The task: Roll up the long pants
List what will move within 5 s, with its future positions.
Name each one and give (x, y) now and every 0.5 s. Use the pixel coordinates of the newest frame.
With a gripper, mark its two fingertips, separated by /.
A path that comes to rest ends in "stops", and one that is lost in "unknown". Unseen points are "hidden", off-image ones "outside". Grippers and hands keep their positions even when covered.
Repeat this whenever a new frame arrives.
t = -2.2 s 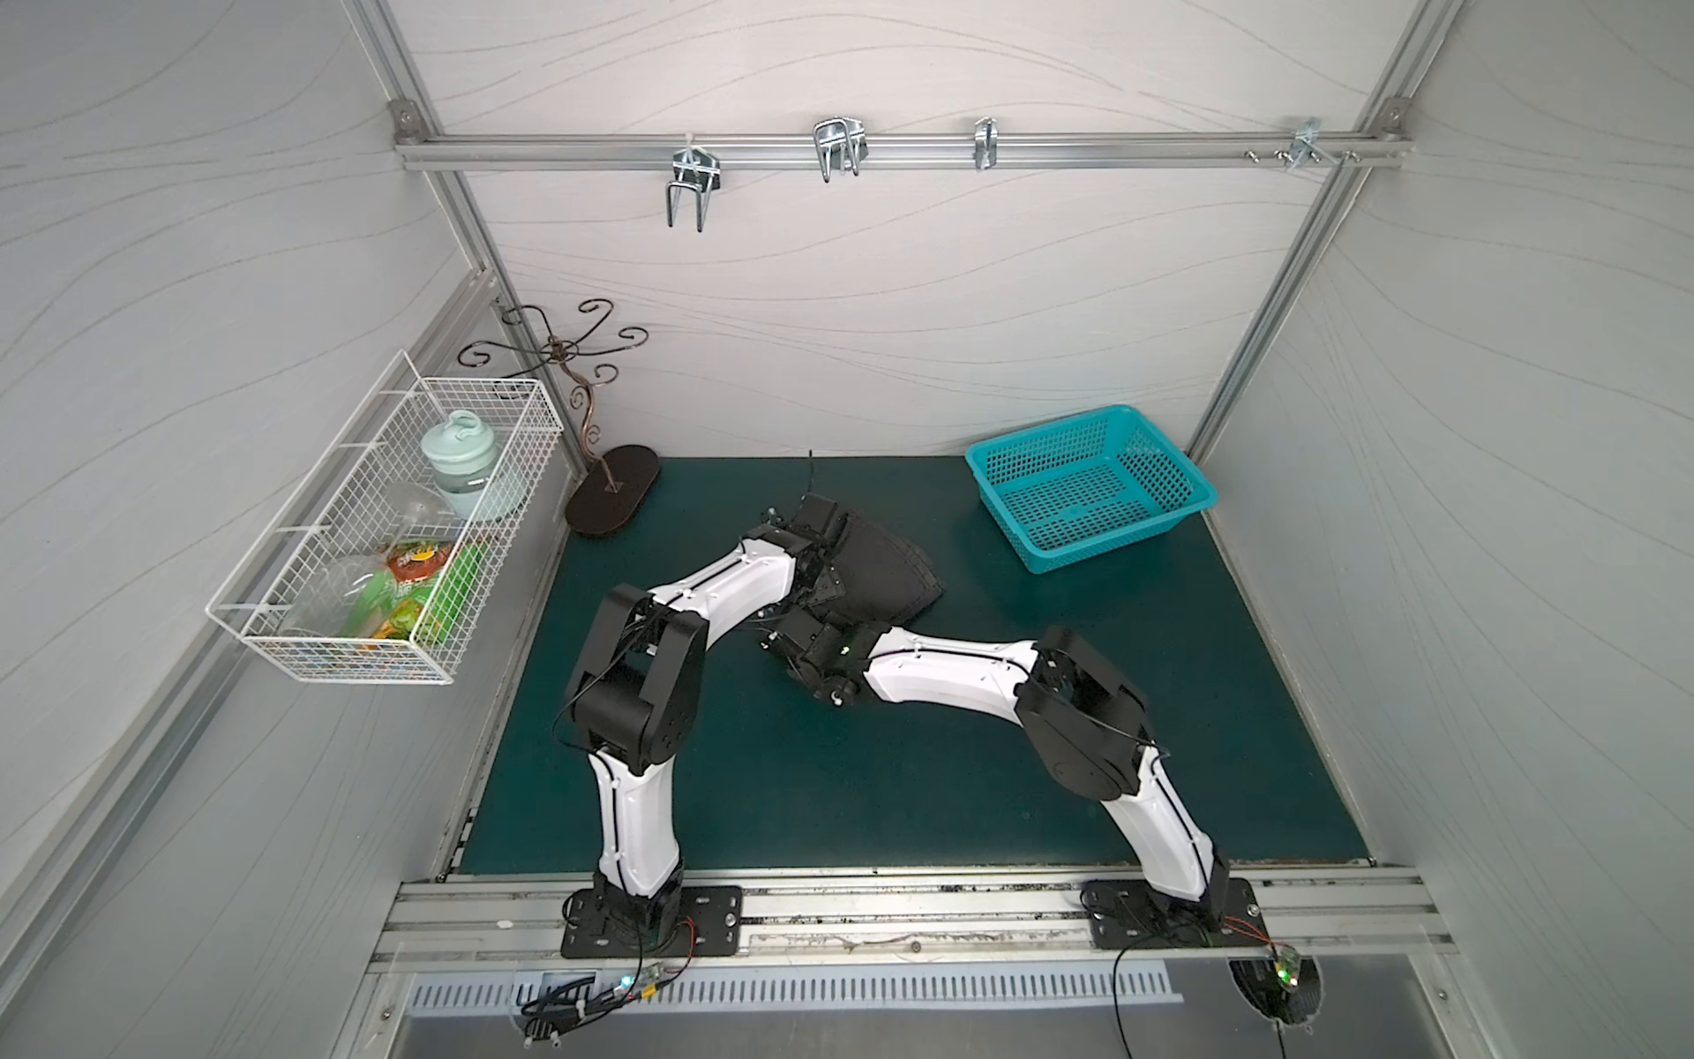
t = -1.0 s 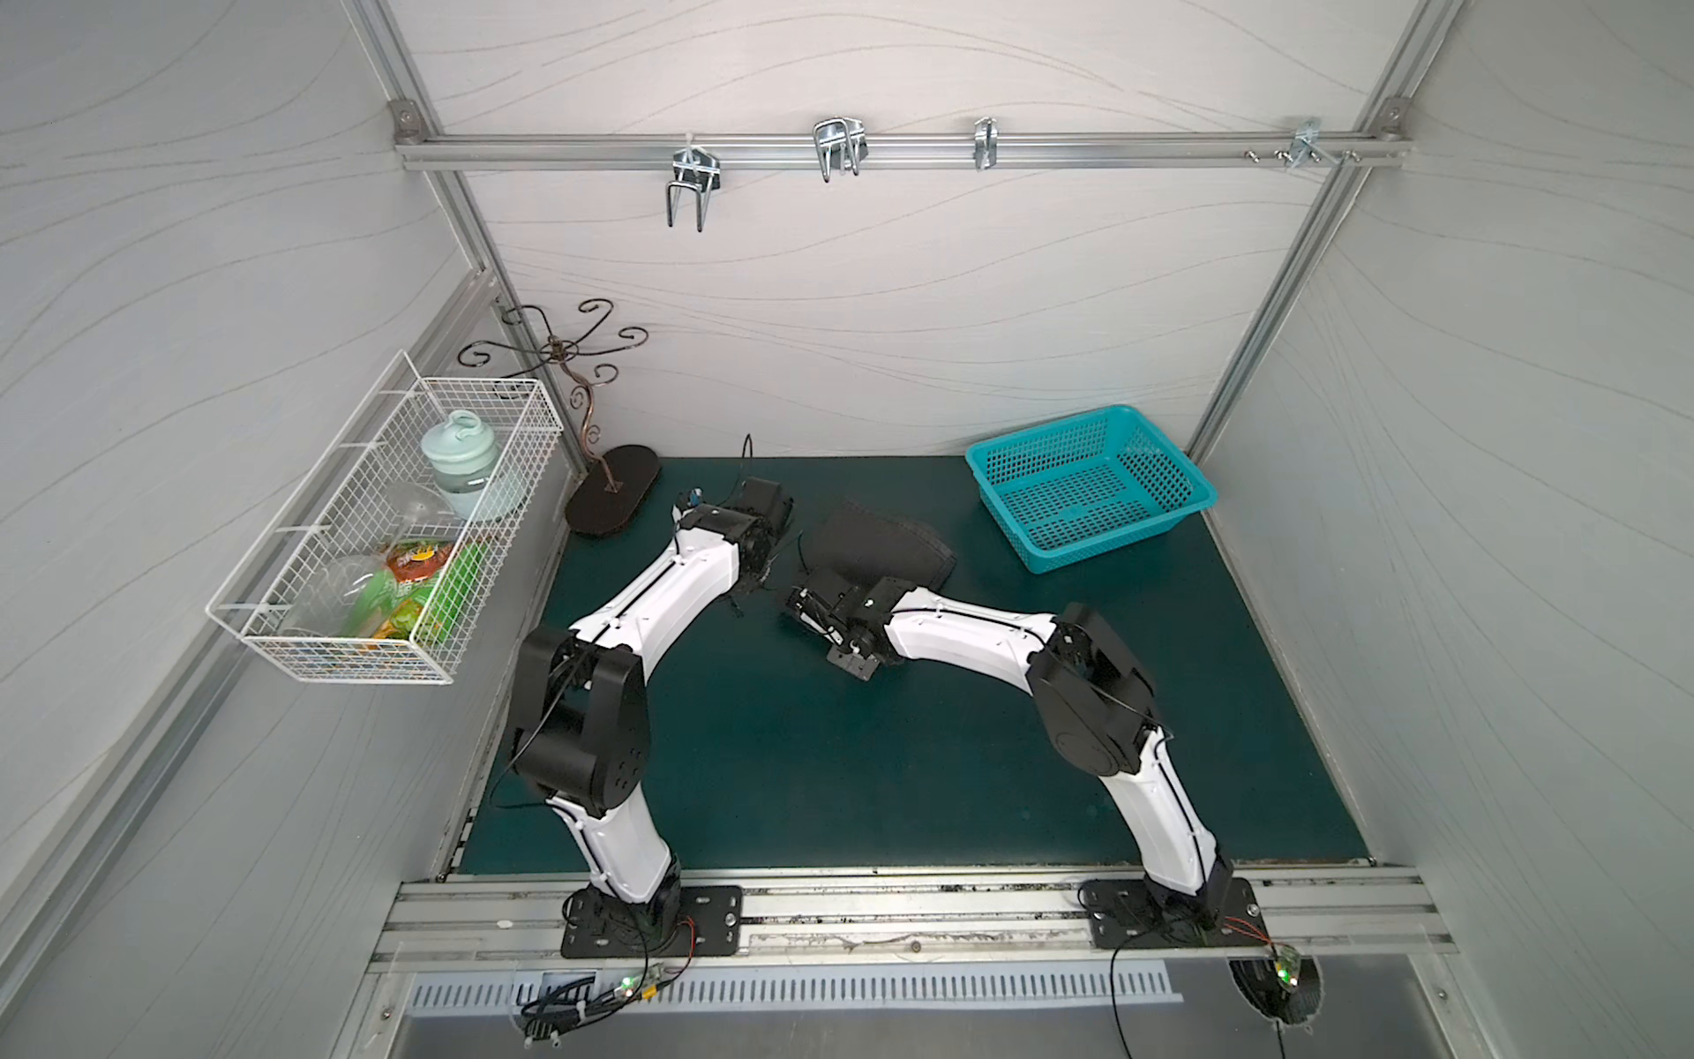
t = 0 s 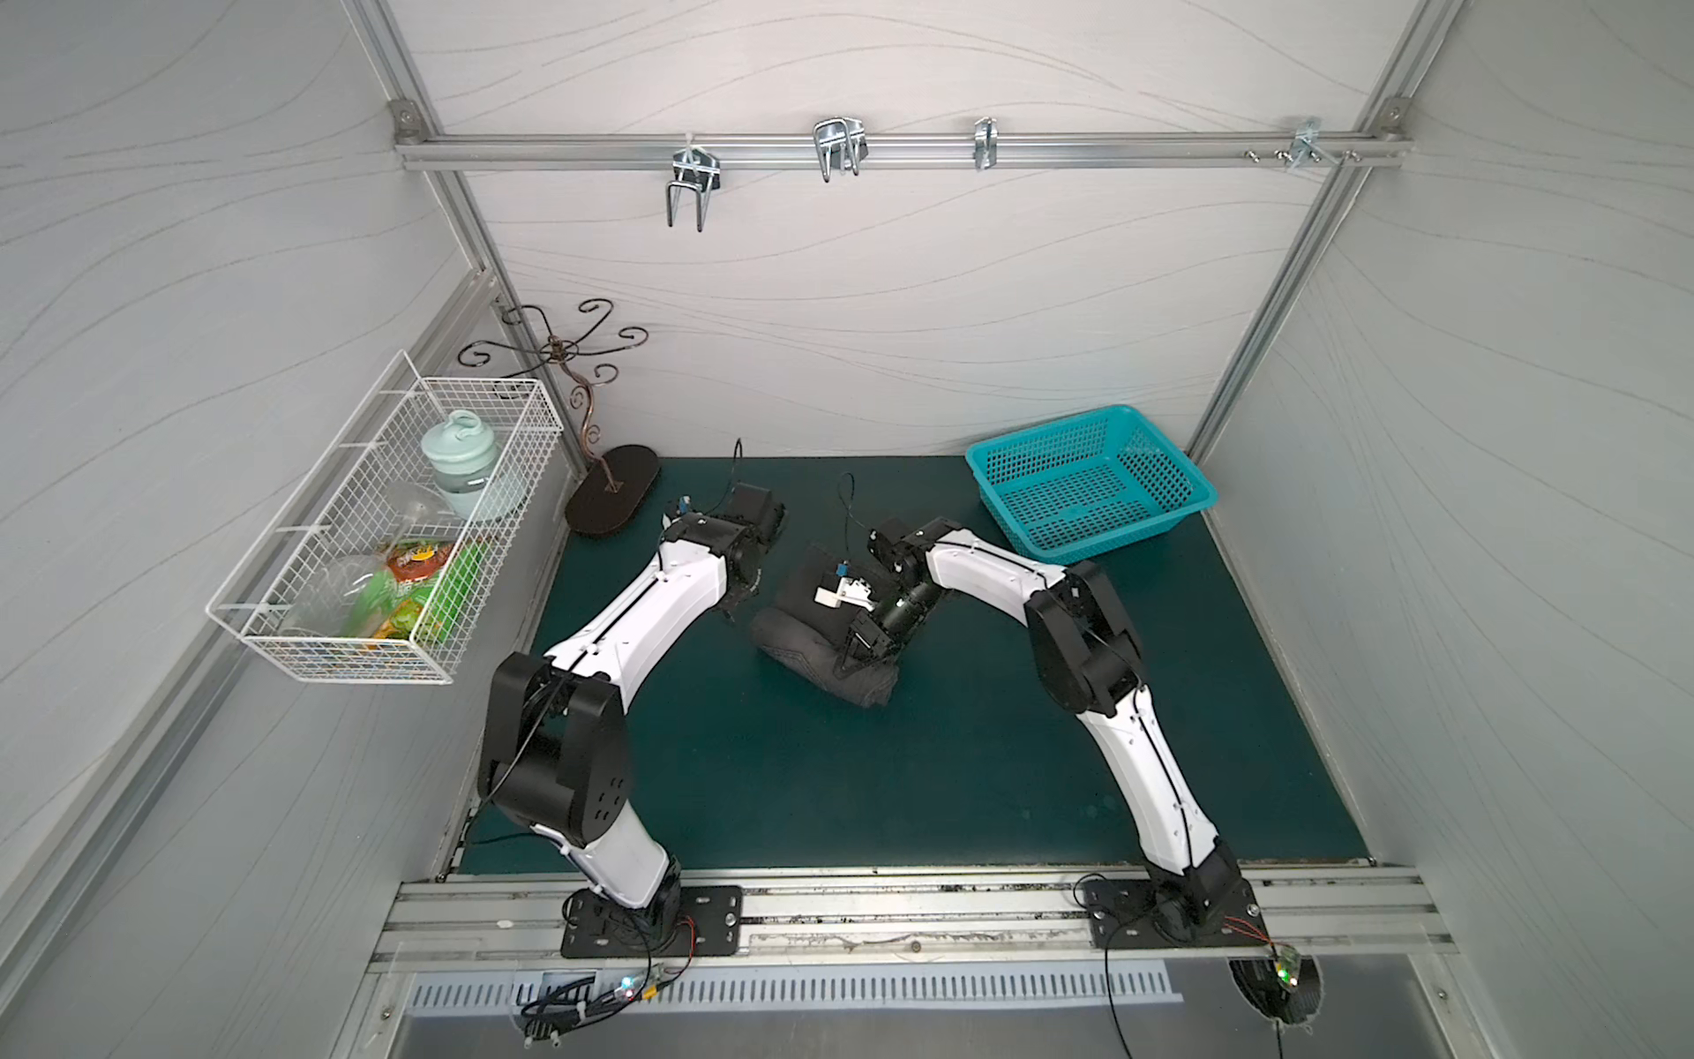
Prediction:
dark grey long pants: (834, 630) (836, 630) (837, 630) (839, 627) (841, 626) (842, 625) (842, 627) (845, 627) (852, 625) (862, 624) (870, 621)
robot's left gripper: (654, 605)/(716, 585) (681, 655)/(744, 630) (732, 694)/(779, 653) (764, 644)/(798, 605) (786, 637)/(815, 599) (771, 670)/(806, 629) (776, 674)/(811, 633) (789, 652)/(822, 613) (809, 627)/(817, 618) (807, 625)/(820, 614) (802, 612)/(817, 603)
robot's right gripper: (840, 683)/(845, 682) (846, 674)/(850, 679) (847, 673)/(851, 679) (847, 673)/(852, 679) (848, 672)/(853, 679) (848, 672)/(853, 679) (848, 673)/(853, 680) (848, 674)/(853, 680) (851, 671)/(856, 678) (854, 668)/(873, 676) (895, 688)/(931, 661)

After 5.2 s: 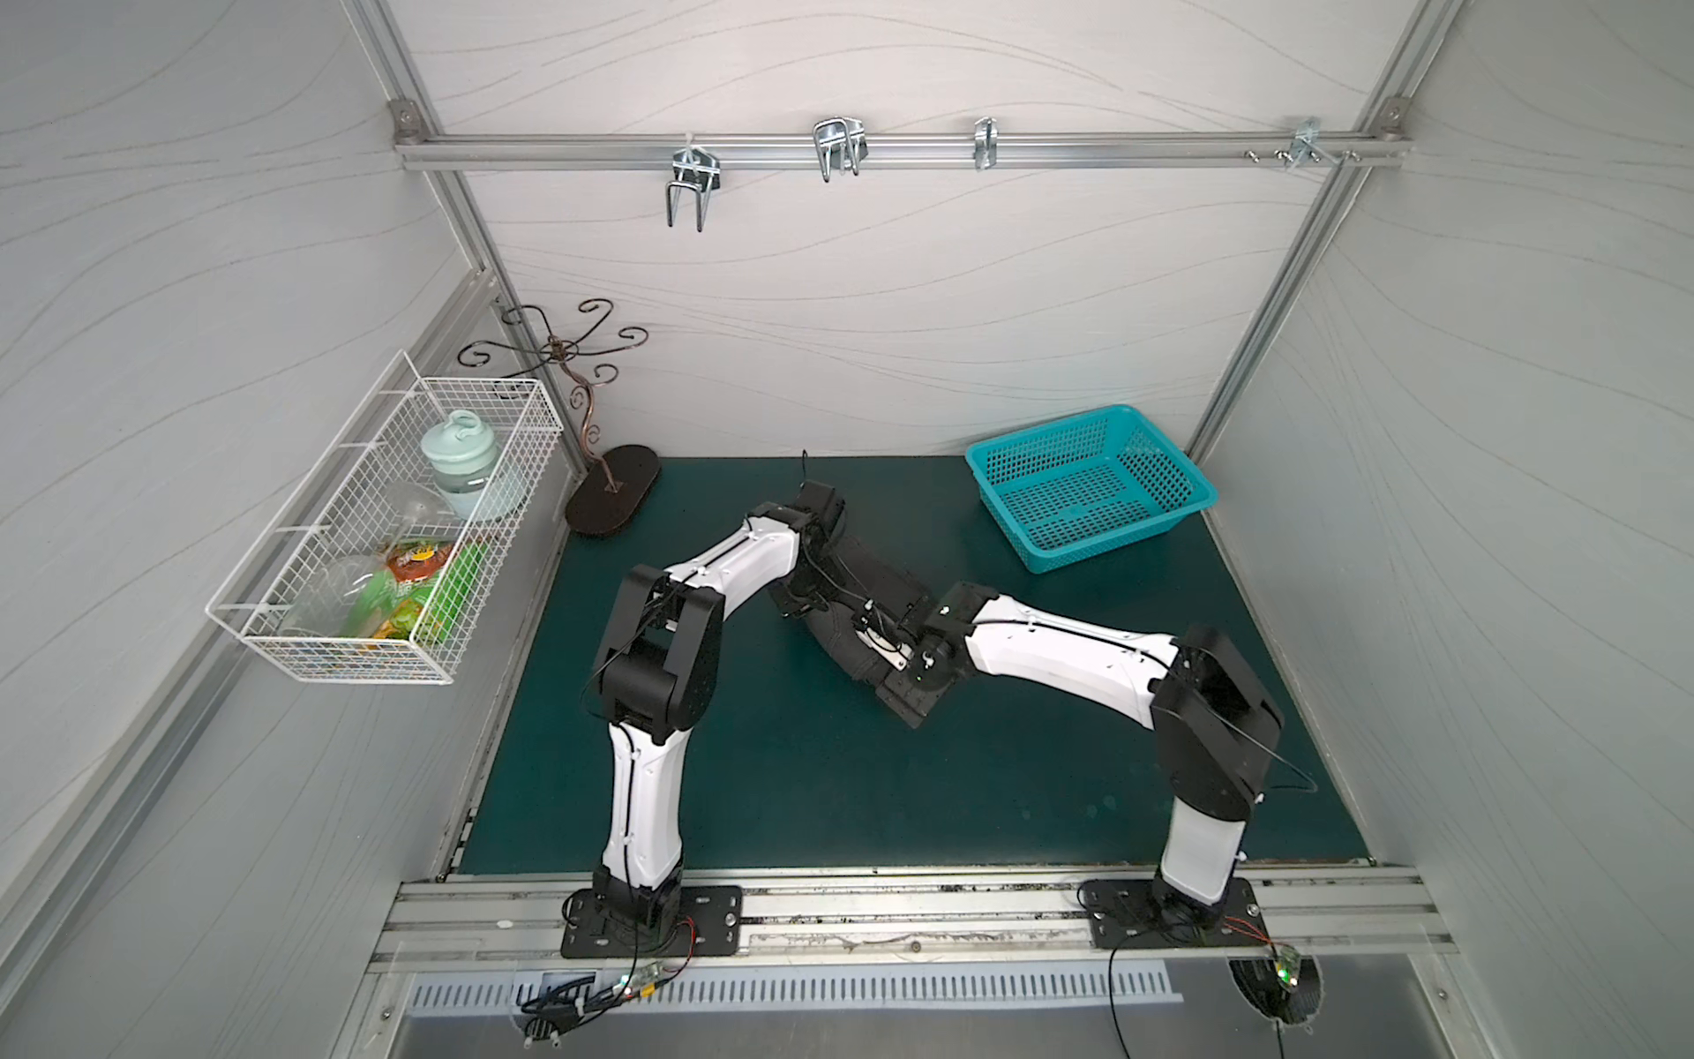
dark grey long pants: (873, 620) (865, 600) (868, 598) (870, 595) (873, 587) (873, 579) (867, 577) (857, 581) (863, 593) (858, 594) (844, 604)
robot's left gripper: (803, 610)/(818, 601) (808, 612)/(824, 604) (809, 613)/(824, 605) (810, 612)/(825, 604) (818, 606)/(833, 597) (791, 605)/(829, 590) (752, 565)/(802, 555) (700, 542)/(753, 528) (681, 573)/(736, 557) (681, 576)/(735, 560) (694, 591)/(748, 573)
robot's right gripper: (901, 706)/(936, 664) (859, 695)/(892, 640) (850, 689)/(877, 636) (853, 664)/(867, 631) (866, 650)/(875, 630) (865, 651)/(874, 630) (864, 652)/(873, 631) (861, 653)/(872, 633) (855, 647)/(869, 630) (847, 643)/(861, 634) (837, 649)/(849, 645)

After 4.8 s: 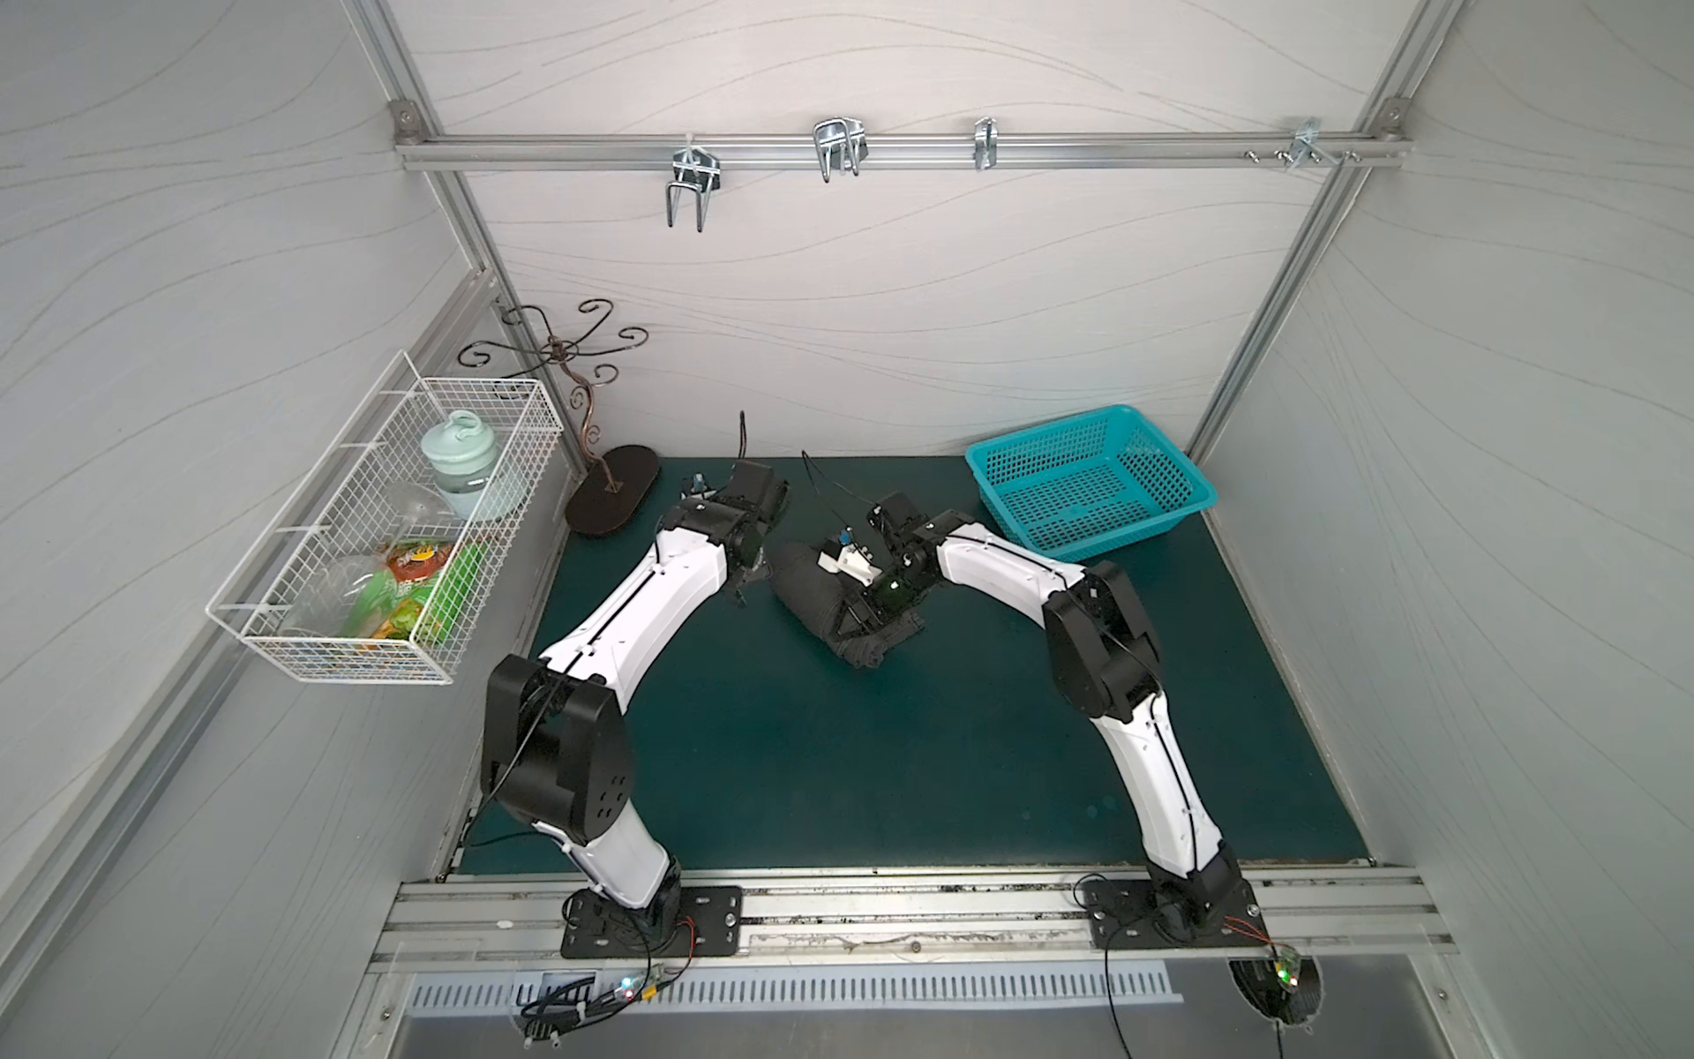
robot's left gripper: (681, 580)/(735, 564) (735, 656)/(788, 624) (765, 642)/(807, 599) (777, 636)/(817, 595) (794, 619)/(830, 579) (814, 608)/(836, 583) (811, 606)/(833, 585) (811, 607)/(834, 588) (811, 605)/(834, 588) (815, 606)/(839, 590) (822, 611)/(846, 597)
robot's right gripper: (837, 650)/(849, 644) (838, 650)/(850, 646) (839, 649)/(850, 647) (839, 649)/(850, 647) (840, 648)/(851, 647) (840, 647)/(851, 647) (841, 646)/(853, 646) (837, 654)/(872, 650) (883, 654)/(930, 651) (902, 605)/(938, 619) (882, 588)/(909, 602)

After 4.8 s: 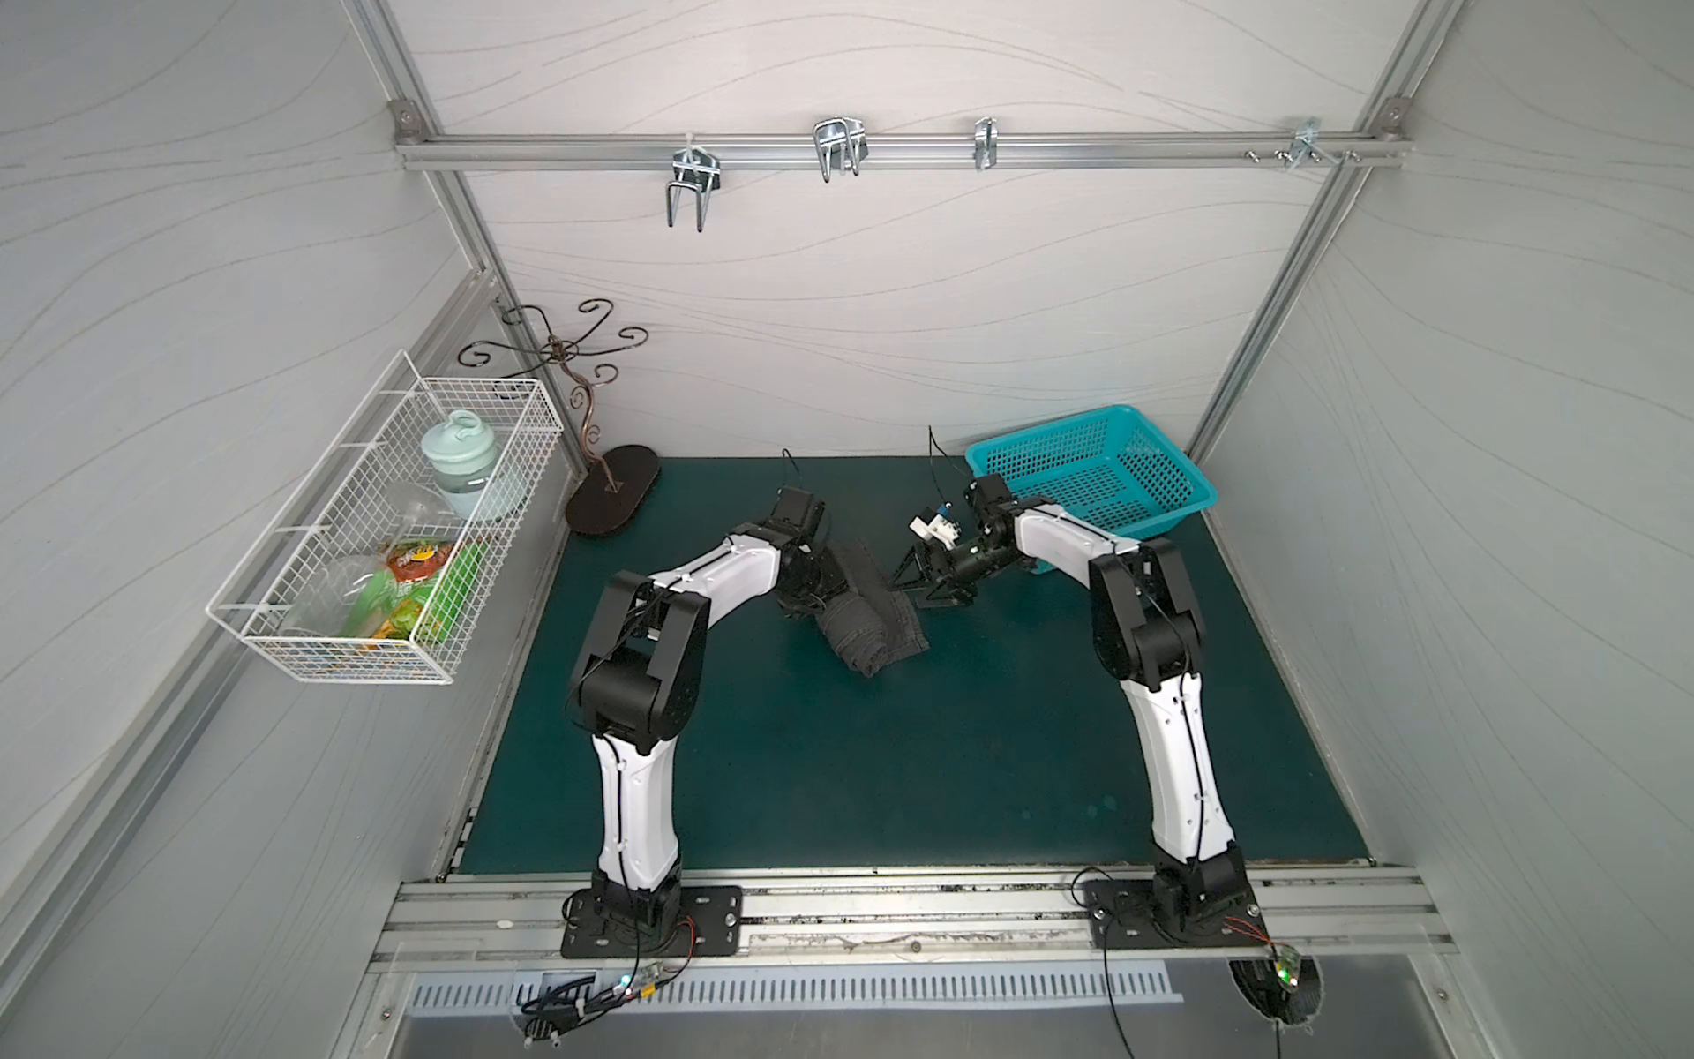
dark grey long pants: (865, 614) (867, 614) (868, 614) (868, 614) (866, 616) (862, 623) (866, 623) (879, 612) (892, 600) (942, 576) (1017, 543)
robot's left gripper: (820, 610)/(843, 595) (823, 609)/(848, 596) (826, 610)/(851, 598) (827, 609)/(853, 599) (829, 607)/(855, 597) (825, 608)/(858, 596) (797, 604)/(848, 592) (764, 559)/(817, 545) (724, 526)/(777, 502) (808, 567)/(843, 537) (938, 501)/(962, 472)
robot's right gripper: (888, 589)/(916, 604) (857, 605)/(884, 617) (855, 608)/(882, 620) (846, 616)/(872, 627) (851, 620)/(863, 625) (853, 621)/(861, 626) (845, 637)/(853, 641) (842, 655)/(851, 658) (877, 630)/(888, 632) (967, 542)/(980, 544) (1059, 518)/(1074, 522)

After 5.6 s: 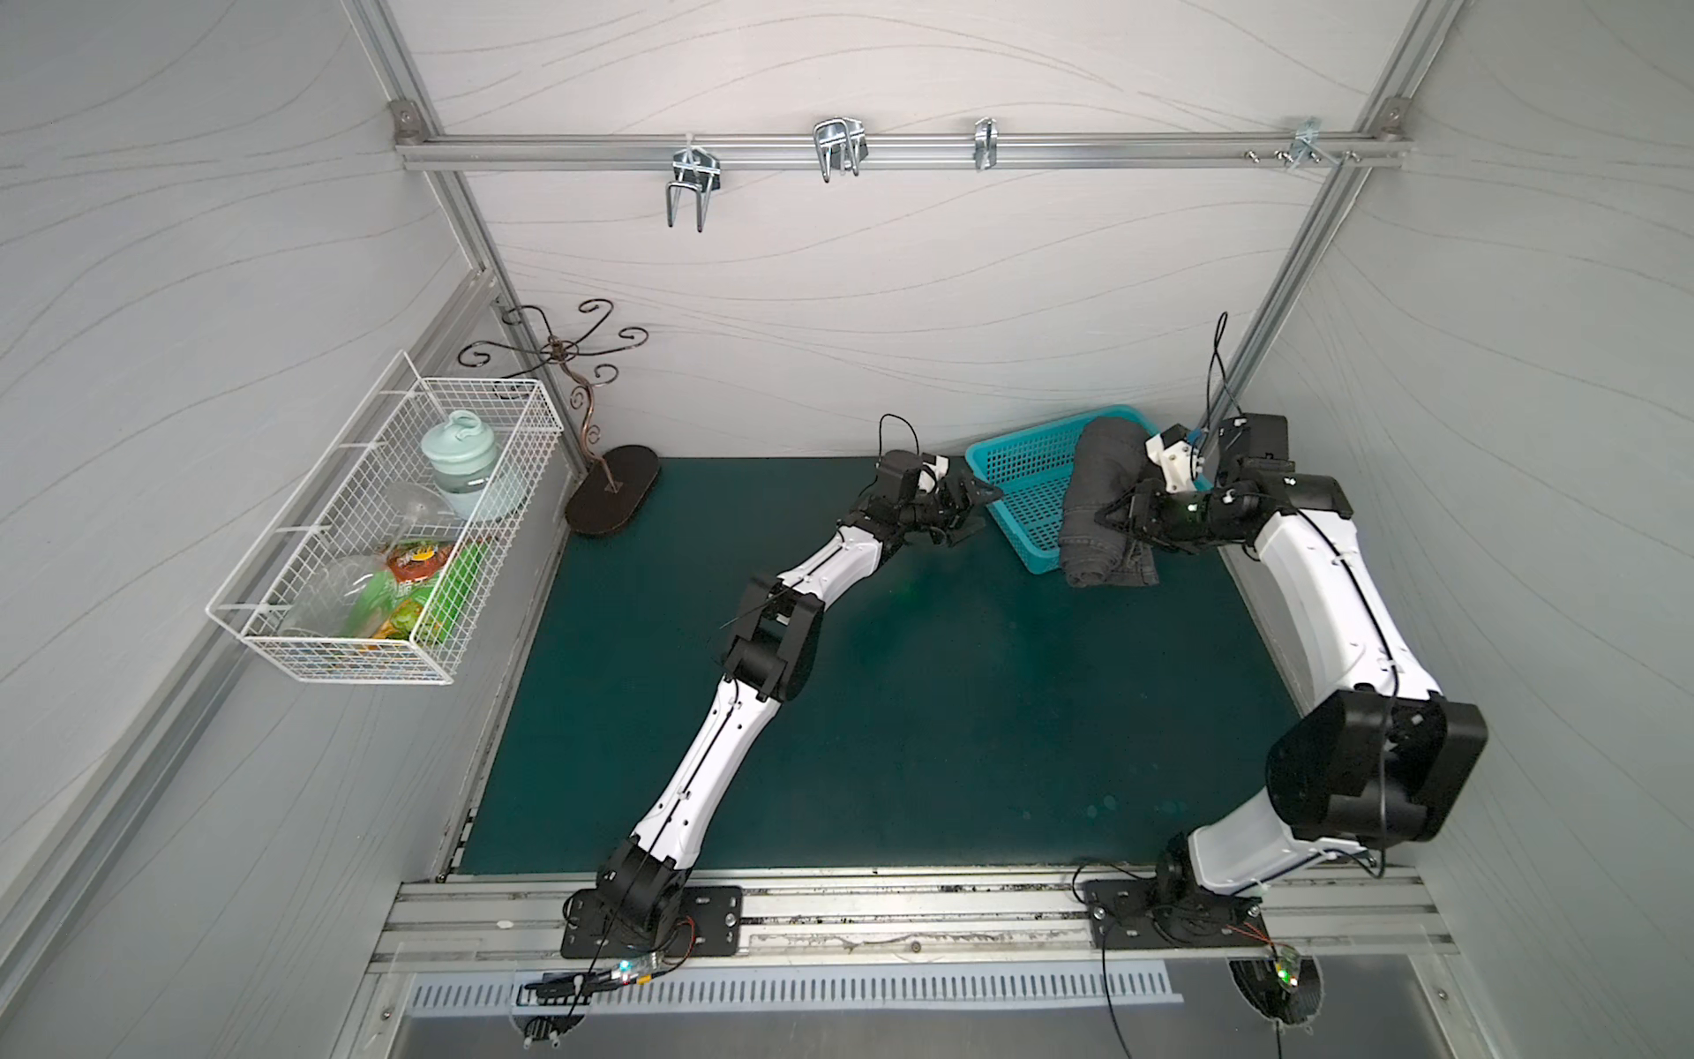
dark grey long pants: (1106, 503) (1096, 527) (1080, 520) (1012, 561) (974, 582) (954, 587) stops
turquoise plastic basket: (1091, 487) (1096, 484) (1063, 529) (1037, 565) (1026, 574) (1014, 575) stops
robot's left gripper: (989, 520)/(1007, 492) (1020, 510)/(1021, 509) (978, 548)/(980, 546) (923, 595)/(925, 593) (915, 600)/(918, 599) (903, 602)/(907, 600) (903, 603)/(907, 600) (906, 599)/(910, 597) (906, 599)/(910, 597) (889, 606)/(914, 594) (815, 567)/(873, 564)
robot's right gripper: (1097, 517)/(1111, 524) (1089, 537)/(1103, 544) (1082, 532)/(1095, 539) (996, 576)/(1010, 578) (966, 601)/(980, 603) (939, 611)/(953, 612) (922, 612)/(969, 614) (944, 602)/(997, 596) (960, 590)/(1014, 582) (998, 555)/(1059, 547) (1103, 522)/(1179, 522)

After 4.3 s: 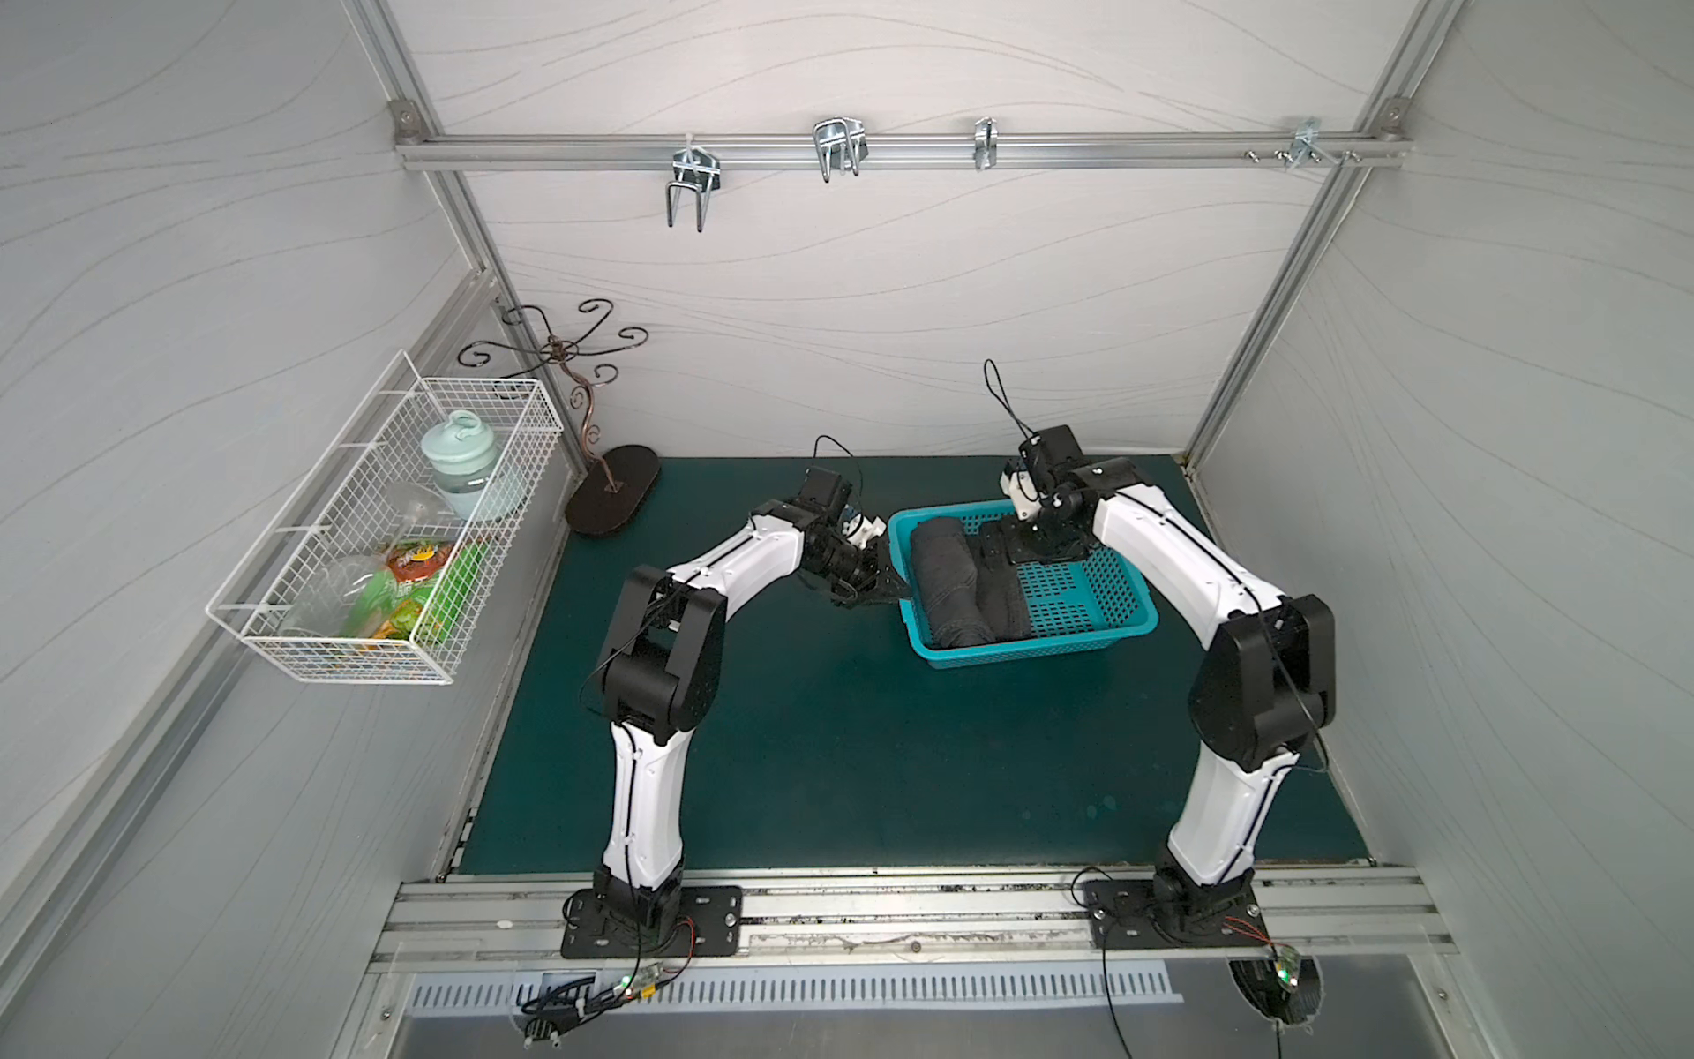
dark grey long pants: (966, 582) (959, 582) (951, 581) (944, 580) (933, 578) (895, 571) (887, 569) (887, 569) (887, 569) (878, 572) (871, 575)
turquoise plastic basket: (1022, 580) (1013, 581) (1005, 582) (997, 582) (985, 581) (939, 577) (926, 577) (926, 577) (924, 575) (915, 579) (908, 582)
robot's left gripper: (906, 599)/(910, 597) (851, 597)/(904, 587) (761, 521)/(826, 520) (618, 613)/(685, 599) (623, 645)/(687, 630) (635, 613)/(697, 598) (657, 608)/(717, 600) stops
robot's right gripper: (981, 562)/(1038, 554) (1056, 533)/(1125, 528) (1165, 555)/(1243, 567) (1173, 632)/(1243, 651) (1116, 624)/(1177, 641) (1060, 592)/(1118, 593) (1055, 590)/(1112, 586) (1055, 590)/(1107, 585) (1025, 540)/(1073, 543) (1021, 557)/(1073, 555) (1062, 599)/(1118, 606)

